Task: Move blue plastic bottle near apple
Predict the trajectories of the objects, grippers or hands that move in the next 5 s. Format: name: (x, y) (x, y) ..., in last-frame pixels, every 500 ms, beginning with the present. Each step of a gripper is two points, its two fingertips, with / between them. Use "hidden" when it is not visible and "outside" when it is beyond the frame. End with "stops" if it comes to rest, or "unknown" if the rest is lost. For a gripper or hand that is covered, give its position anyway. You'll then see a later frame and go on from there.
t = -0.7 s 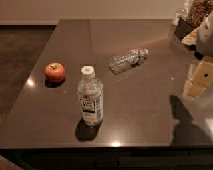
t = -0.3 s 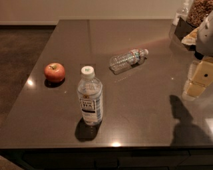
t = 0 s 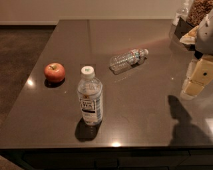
blue-labelled plastic tea bottle: (91, 97) (91, 97) (91, 97) (91, 97) (91, 97) (91, 97) (91, 97) (90, 95) (86, 86) (77, 73) (67, 64)
robot gripper: (185, 97)/(181, 40) (170, 104)/(165, 45) (147, 110)/(144, 51) (119, 116)/(120, 57) (100, 120)/(107, 63) (86, 124)/(100, 68) (76, 119)/(90, 75) (74, 107)/(84, 82) (69, 92)/(77, 75) (58, 75)/(68, 61) (48, 64)/(58, 52)

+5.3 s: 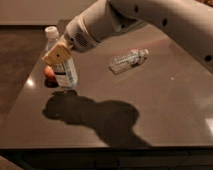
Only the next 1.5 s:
blue-labelled plastic tea bottle: (62, 59) (58, 62) (56, 65) (55, 67)
robot gripper: (44, 60)/(53, 47) (41, 62)/(50, 50) (40, 65)/(49, 53) (39, 68)/(48, 56)

